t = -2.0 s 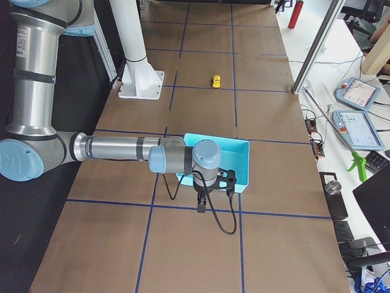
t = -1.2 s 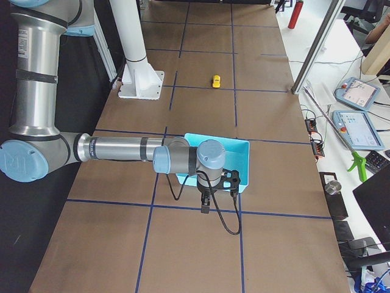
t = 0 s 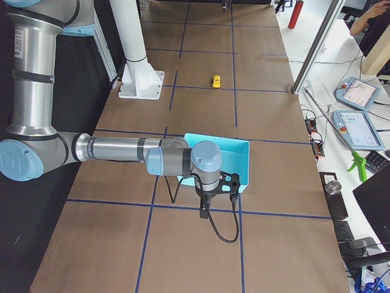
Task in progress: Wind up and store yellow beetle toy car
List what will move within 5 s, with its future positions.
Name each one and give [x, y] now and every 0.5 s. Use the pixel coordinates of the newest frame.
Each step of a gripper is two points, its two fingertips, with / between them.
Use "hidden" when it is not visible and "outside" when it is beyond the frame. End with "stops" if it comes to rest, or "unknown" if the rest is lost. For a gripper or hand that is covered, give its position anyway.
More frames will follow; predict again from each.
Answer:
robot's left gripper: [228, 11]/[224, 15] [222, 21]/[213, 23] [226, 36]/[215, 37] [233, 49]/[220, 51] [228, 56]/[214, 56] [228, 68]/[214, 67] [222, 81]/[209, 80] [221, 84]/[208, 83] [222, 86]/[209, 85] [220, 87]/[208, 87] [219, 87]/[212, 87]

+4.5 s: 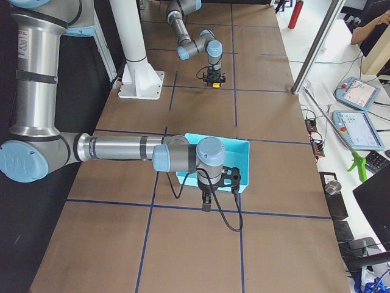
robot's left gripper: [220, 87]/[208, 87] [219, 87]/[212, 87] [221, 84]/[214, 84] [224, 85]/[217, 85] [225, 87]/[217, 88] stops

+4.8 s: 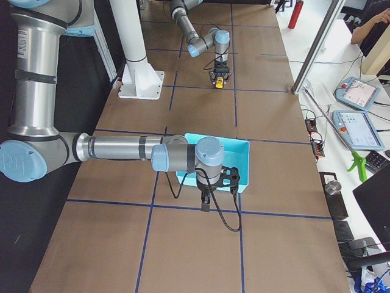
yellow beetle toy car: [219, 82] [219, 81] [219, 80] [219, 78] [219, 76] [219, 75] [218, 84] [216, 98] [215, 121] [214, 137] hidden
robot's left gripper: [223, 89]/[216, 89] [222, 88]/[215, 88] [222, 86]/[215, 86] [222, 85]/[215, 85] [222, 83]/[215, 83] [222, 82]/[215, 82] [223, 80]/[213, 80] [225, 79]/[213, 79] [226, 78]/[213, 78] [239, 61]/[227, 63] [250, 35]/[239, 39]
robot's right gripper: [207, 186]/[206, 207] [207, 186]/[206, 207] [207, 186]/[206, 207] [207, 186]/[206, 207] [207, 186]/[206, 207] [207, 186]/[206, 207] [207, 186]/[206, 207] [207, 186]/[206, 207] [208, 186]/[206, 207] [208, 186]/[207, 207] [213, 181]/[212, 202]

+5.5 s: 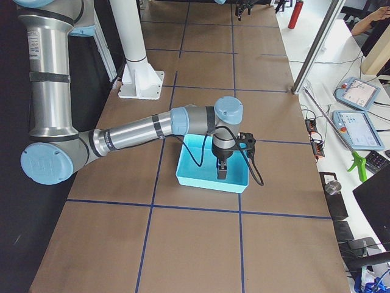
robot's left gripper: [248, 17]/[239, 23] [234, 6]/[231, 11] outside/[224, 4] outside/[223, 3] stops
robot's right gripper: [219, 159]/[220, 178] [217, 147]/[222, 166] [217, 136]/[229, 150] [219, 124]/[237, 131] [212, 118]/[229, 122] [212, 125]/[229, 127] [209, 129]/[226, 131] [209, 134]/[225, 135] [208, 134]/[224, 135] [207, 135]/[221, 136] [210, 133]/[217, 133]

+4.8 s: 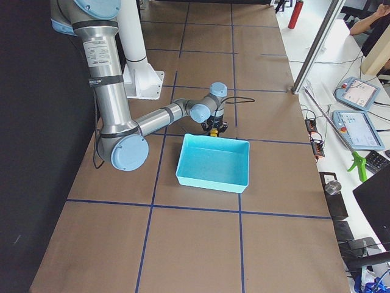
yellow beetle toy car: [214, 136] [215, 121] [215, 117] [214, 134] [213, 151] [210, 157] [207, 162] [205, 165] [202, 166] stops
robot's right gripper: [210, 135]/[217, 136] [210, 122]/[218, 122] [211, 109]/[219, 110] [208, 129]/[217, 129] [208, 147]/[217, 148] [208, 158]/[217, 159] [204, 161]/[212, 162] [201, 161]/[209, 161] [198, 162]/[207, 163] [196, 161]/[209, 162] [197, 157]/[214, 158]

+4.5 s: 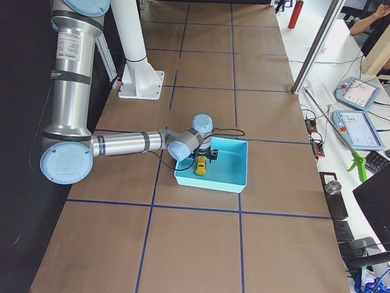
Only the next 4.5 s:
robot's right gripper: [196, 161]/[209, 162] [197, 157]/[214, 158] [203, 144]/[220, 150] [207, 147]/[219, 162] [211, 157]/[215, 177] [200, 174]/[204, 196] [208, 186]/[211, 208] [217, 181]/[218, 204] [212, 189]/[211, 212] [211, 191]/[210, 214]

